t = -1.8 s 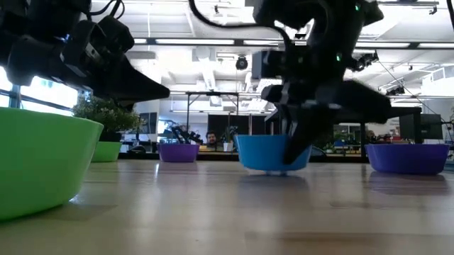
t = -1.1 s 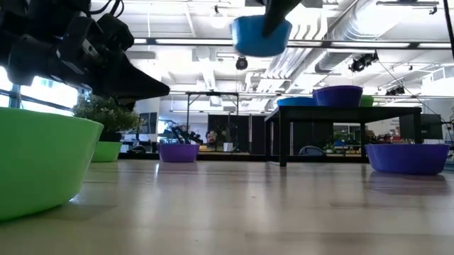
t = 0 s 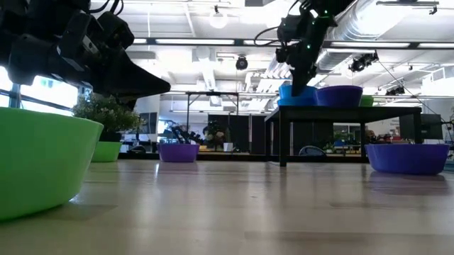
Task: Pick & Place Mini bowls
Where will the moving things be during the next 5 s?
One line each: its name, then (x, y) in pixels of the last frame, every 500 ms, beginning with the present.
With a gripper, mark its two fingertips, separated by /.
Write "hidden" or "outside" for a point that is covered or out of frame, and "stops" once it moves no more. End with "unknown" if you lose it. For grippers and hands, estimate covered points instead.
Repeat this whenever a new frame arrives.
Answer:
robot's left gripper: (169, 88)/(169, 87) (169, 88)/(169, 88) (169, 88)/(169, 88) (169, 89)/(169, 89) (167, 92)/(167, 92) (168, 92)/(168, 91) (178, 102)/(178, 102) (150, 111)/(150, 111) (122, 124)/(122, 124) (110, 136)/(115, 138) (107, 149)/(110, 150)
robot's right gripper: (292, 98)/(292, 98) (289, 97)/(290, 98) (289, 83)/(290, 83) (287, 82)/(287, 82) (270, 53)/(270, 53) (292, 29)/(292, 29) (305, 14)/(305, 15) (317, 1)/(317, 1) stops

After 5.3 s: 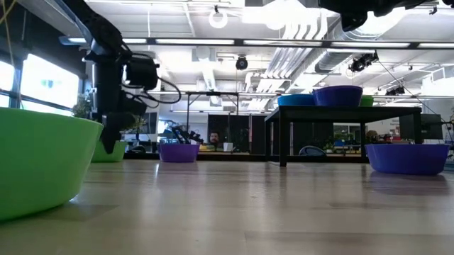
green mini bowl: (107, 152) (157, 133) (228, 119) (250, 142) (249, 154) (249, 157) (249, 157) (255, 156) (262, 143) (289, 63) (352, 58)
robot's left gripper: (111, 149)/(111, 149) (166, 125)/(166, 125) (237, 115)/(237, 115) (253, 136)/(253, 136) (256, 106)/(256, 106) (203, 77)/(203, 77) (181, 78)/(181, 78) (181, 82)/(181, 82) (185, 78)/(185, 78) (187, 67)/(187, 67) (188, 64)/(188, 64)
robot's right gripper: (320, 0)/(320, 0) (318, 3)/(318, 3) (317, 2)/(317, 2) (317, 3)/(317, 3) (312, 17)/(312, 17) (303, 26)/(302, 29) (275, 83)/(273, 84) (257, 159)/(254, 155) (259, 165)/(259, 164) (281, 51)/(281, 51) (334, 62)/(334, 62)

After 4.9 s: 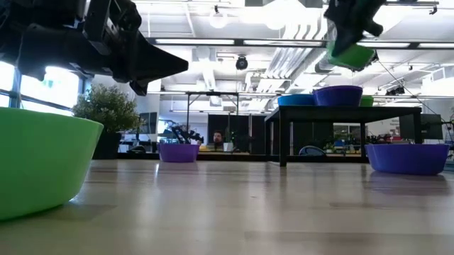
green mini bowl: (351, 56) (355, 73) (358, 90) (358, 93) (358, 92) (359, 93) (360, 99) (360, 99) (360, 99) (360, 99) hidden
robot's right gripper: (332, 57)/(332, 57) (343, 88)/(343, 88) (340, 98)/(341, 98) (338, 96)/(343, 96) (341, 91)/(342, 91) (341, 92)/(342, 92) (339, 92)/(343, 91) (322, 64)/(323, 64) (326, 54)/(326, 54) (334, 54)/(334, 54) (358, 104)/(363, 106)

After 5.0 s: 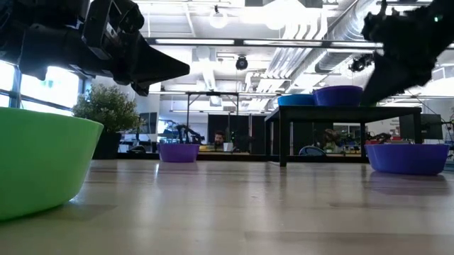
purple mini bowl: (407, 159) (407, 159) (377, 117) (346, 75) (324, 46) (332, 71) (338, 88) (338, 93) stops
robot's left gripper: (189, 70)/(189, 70) (189, 69)/(189, 69) (189, 69)/(189, 69) (189, 69)/(189, 69) (189, 69)/(189, 69) (189, 69)/(189, 69) (189, 70)/(189, 70) (185, 83)/(185, 83) (167, 85)/(167, 85) (42, 70)/(42, 70) outside
robot's right gripper: (358, 104)/(363, 106) (372, 150)/(381, 147) (372, 158)/(372, 158) (320, 67)/(320, 68) (314, 39)/(314, 39) (326, 77)/(326, 77) (325, 82)/(326, 82) (321, 59)/(322, 61) (322, 63)/(322, 63) (326, 41)/(326, 41) (330, 40)/(330, 40)

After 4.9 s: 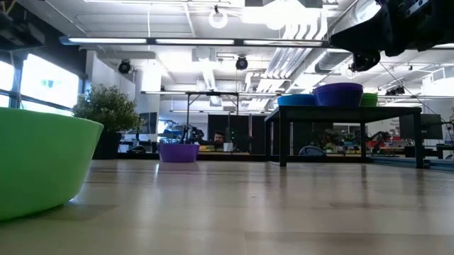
blue mini bowl: hidden hidden hidden (13, 91) (161, 108) (239, 129) (254, 151) (258, 156) (259, 157) (260, 157) (258, 153)
robot's left gripper: outside outside outside outside (189, 97)/(189, 97) (236, 133)/(236, 132) (238, 144)/(240, 143) (252, 123)/(252, 123) (223, 96)/(223, 96) (184, 85)/(184, 85) (181, 85)/(181, 85)
robot's right gripper: (330, 40)/(330, 40) (333, 35)/(333, 35) (335, 34)/(335, 34) (321, 42)/(321, 42) (312, 56)/(312, 56) (311, 66)/(311, 66) (309, 71)/(309, 71) (309, 73)/(309, 73) (308, 72)/(308, 72) (278, 75)/(279, 77) (282, 137)/(273, 134)

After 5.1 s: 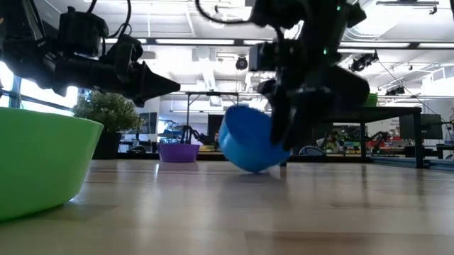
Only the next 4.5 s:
blue mini bowl: (253, 139) (211, 150) (203, 155) (210, 150) (217, 145) (224, 140) (257, 104) (289, 68) (293, 80) (297, 92)
robot's right gripper: (284, 150)/(273, 145) (274, 159)/(270, 155) (234, 130)/(230, 124) (227, 144)/(222, 138) (227, 155)/(224, 152) (229, 140)/(229, 139) (251, 57)/(251, 57) (282, 62)/(282, 62) (287, 85)/(287, 86) (291, 89)/(292, 89)

